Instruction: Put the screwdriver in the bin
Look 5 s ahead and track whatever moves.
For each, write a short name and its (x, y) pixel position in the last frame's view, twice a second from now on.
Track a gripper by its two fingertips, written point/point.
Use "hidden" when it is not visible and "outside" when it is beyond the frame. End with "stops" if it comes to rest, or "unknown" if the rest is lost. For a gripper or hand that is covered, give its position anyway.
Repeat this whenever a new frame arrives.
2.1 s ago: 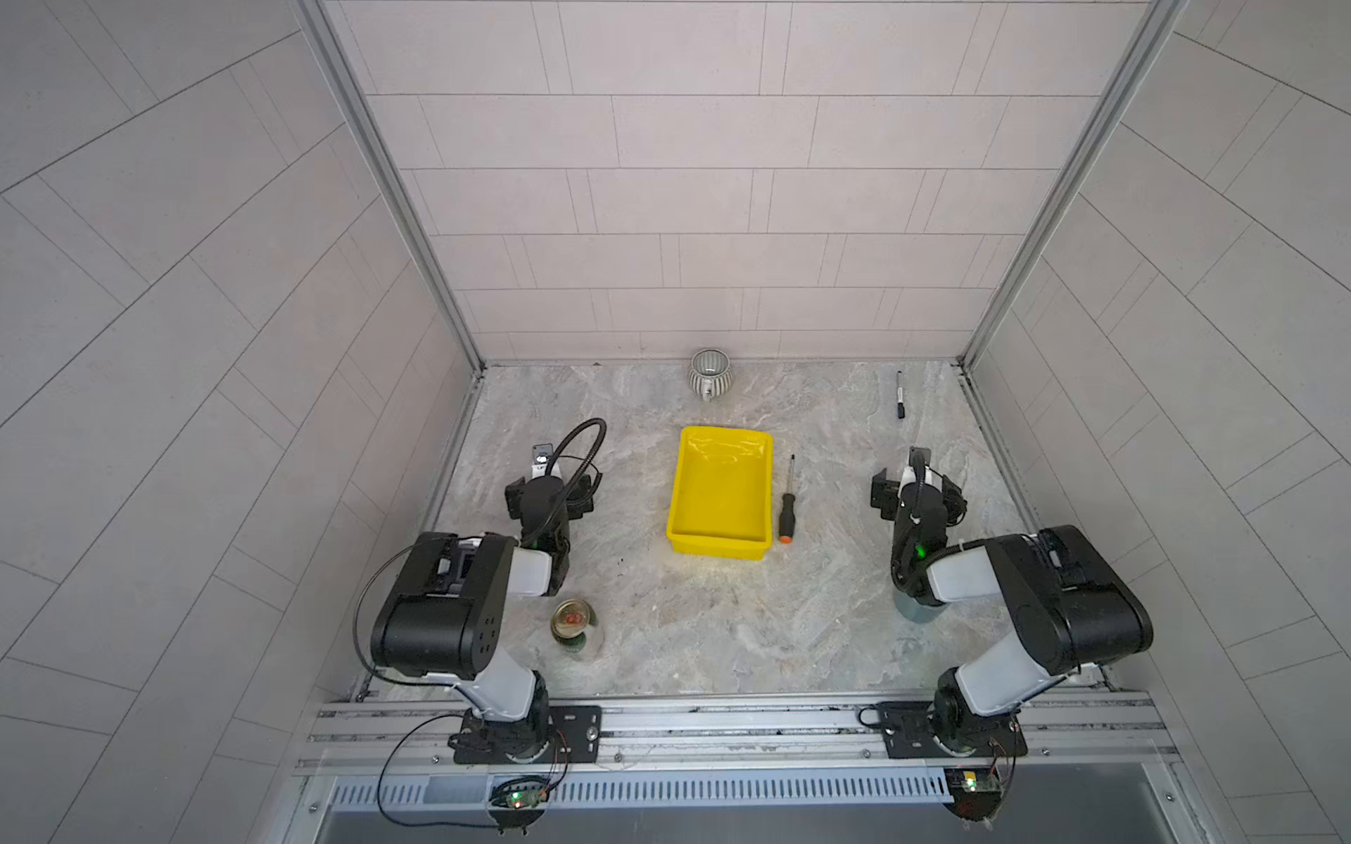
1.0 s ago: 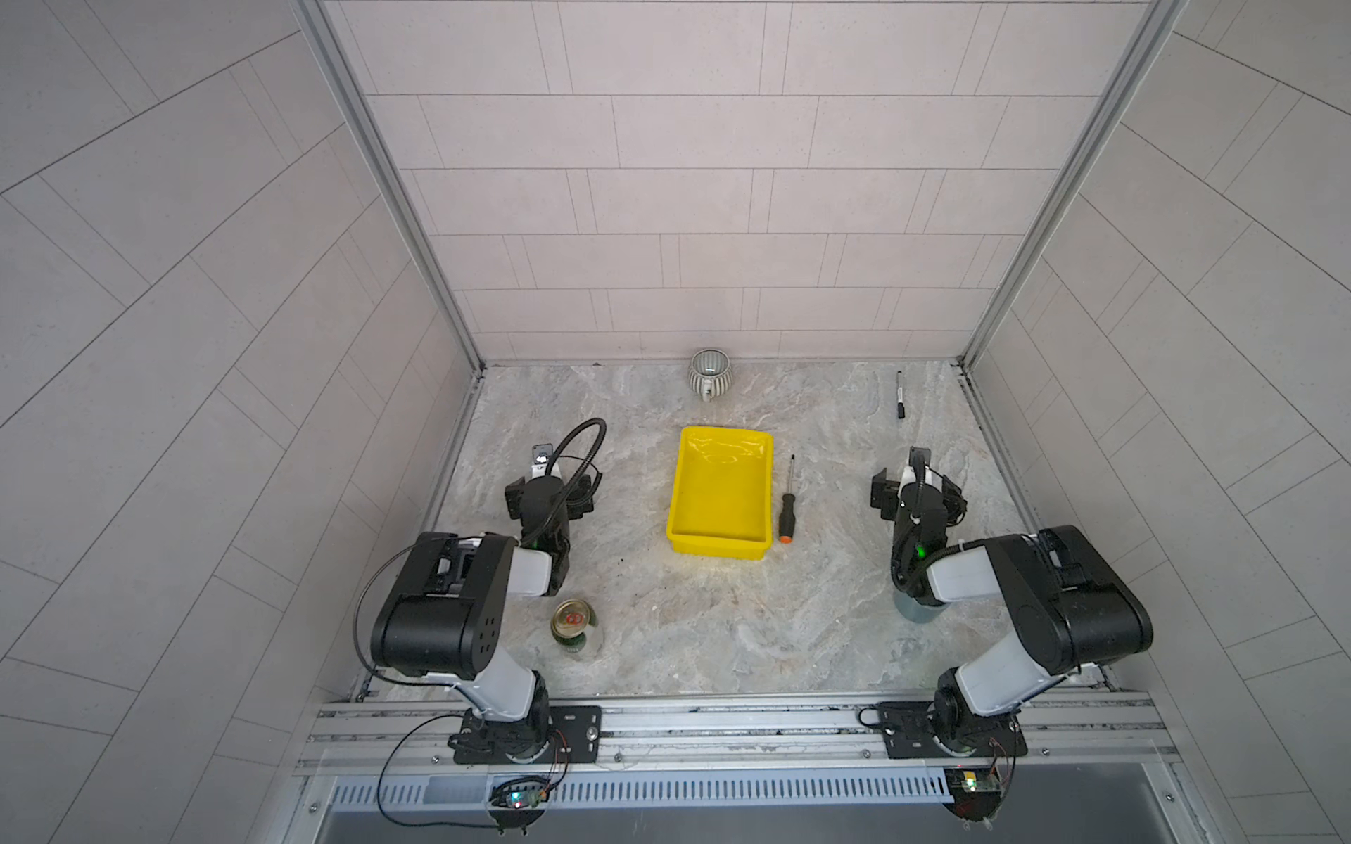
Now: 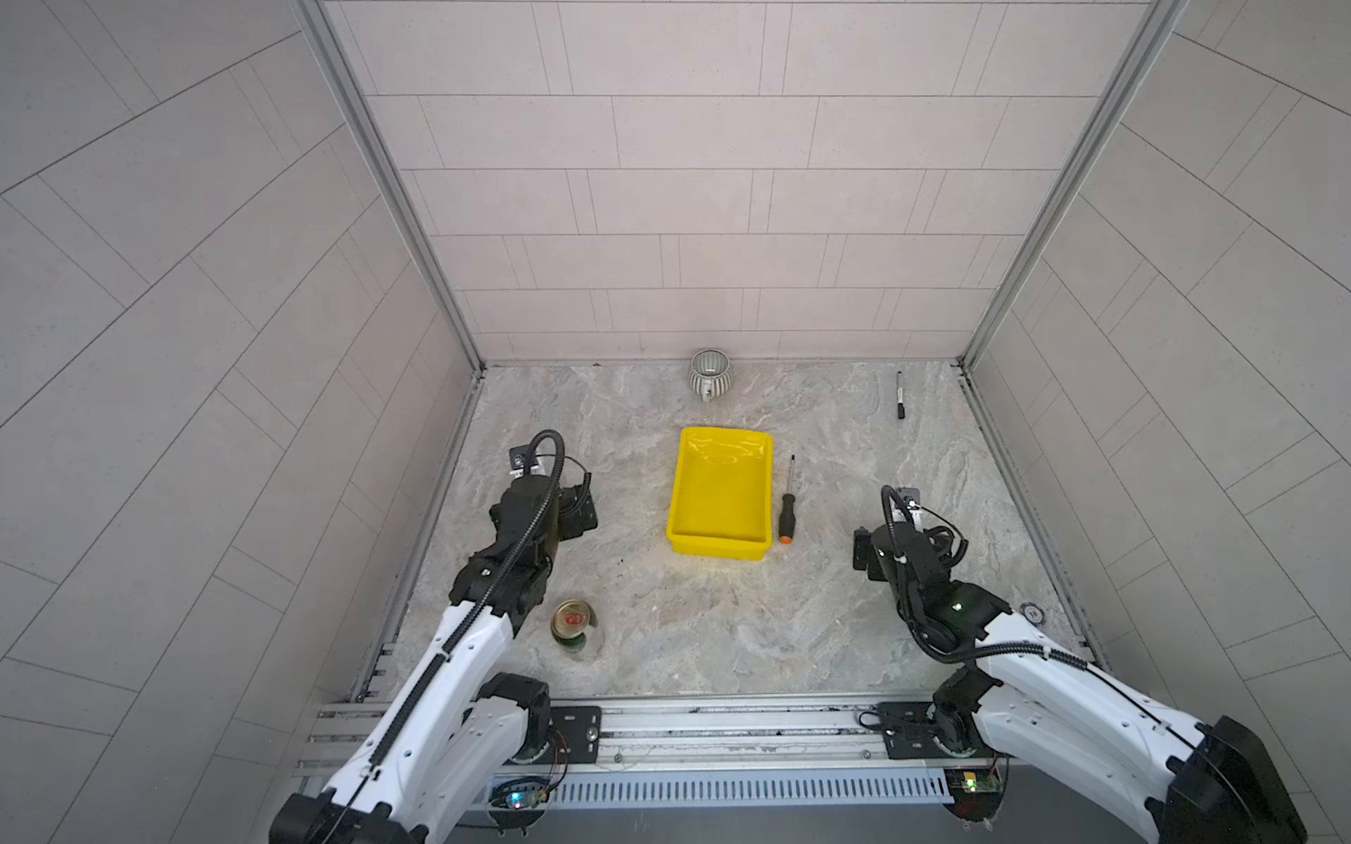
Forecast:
black and orange screwdriver: (787, 504) (787, 504) (787, 504) (787, 504) (787, 504) (795, 505) (806, 506) (827, 496) hidden hidden hidden
left gripper: (517, 498)/(589, 487) (496, 523)/(559, 509) (486, 534)/(547, 532) (486, 537)/(549, 534) (488, 540)/(551, 536) (521, 533)/(584, 522) (554, 519)/(615, 510) stops
right gripper: (861, 540)/(937, 536) (859, 527)/(935, 525) (817, 494)/(872, 498) (798, 503)/(843, 507) (784, 512)/(817, 514) (786, 515)/(805, 516) (795, 515)/(814, 517) (804, 506)/(823, 508) (741, 504)/(760, 507) (690, 502)/(710, 506) (688, 502)/(711, 506)

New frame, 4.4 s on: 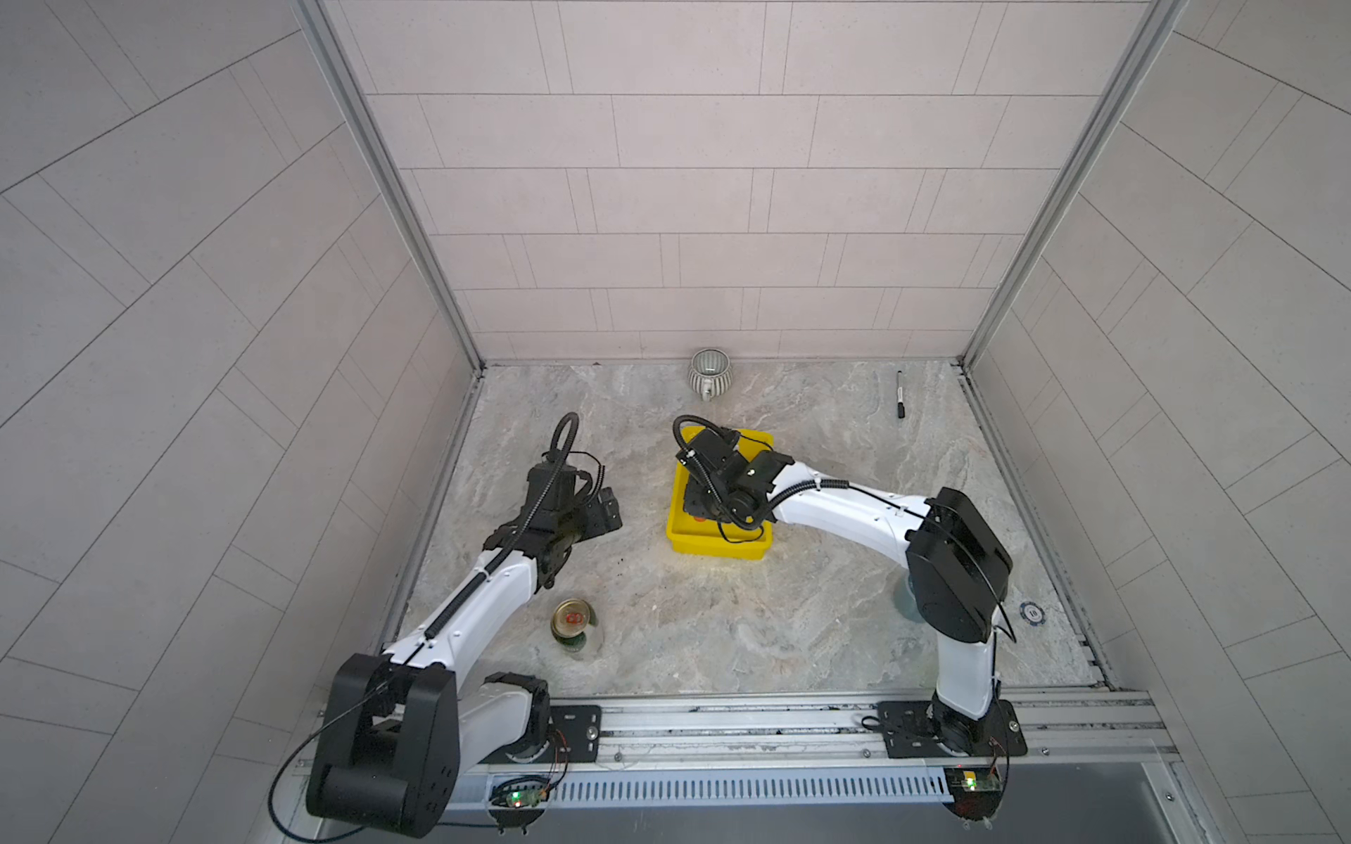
left gripper: (553, 517)/(614, 506) (553, 517)/(614, 506) (553, 517)/(614, 506) (553, 517)/(614, 507) (552, 518)/(613, 508) (551, 519)/(612, 509) (551, 519)/(612, 509) (551, 519)/(612, 509) (548, 509)/(609, 501) (540, 483)/(603, 476) (530, 472)/(595, 466)
right gripper: (690, 502)/(709, 506) (688, 502)/(711, 506) (686, 502)/(712, 506) (704, 499)/(739, 503) (804, 485)/(866, 486) (870, 488)/(945, 491) (881, 493)/(955, 498) (877, 476)/(948, 482) stops

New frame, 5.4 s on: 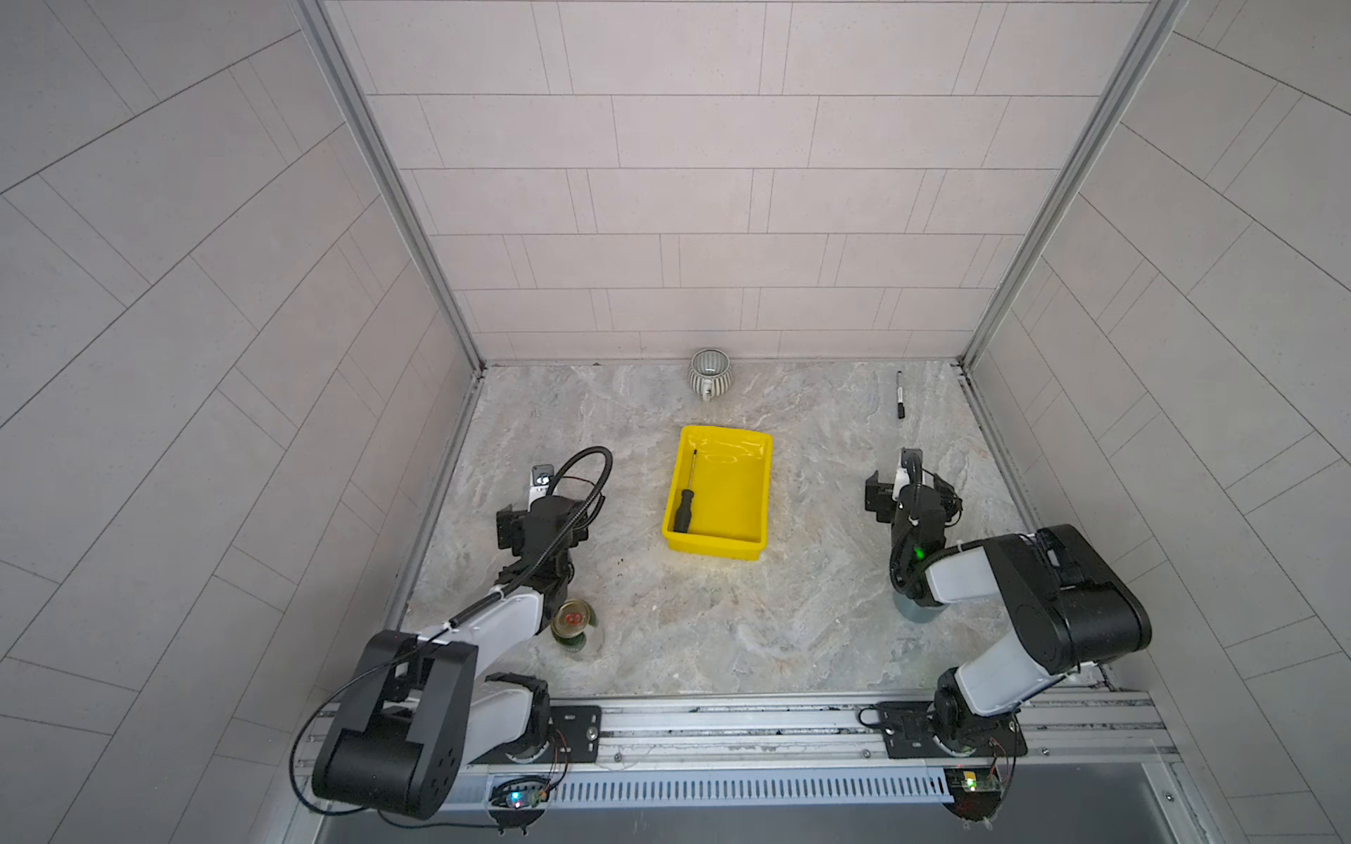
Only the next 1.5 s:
left gripper: (513, 513)/(585, 506) (524, 496)/(597, 494) (523, 487)/(597, 482) (519, 483)/(593, 477)

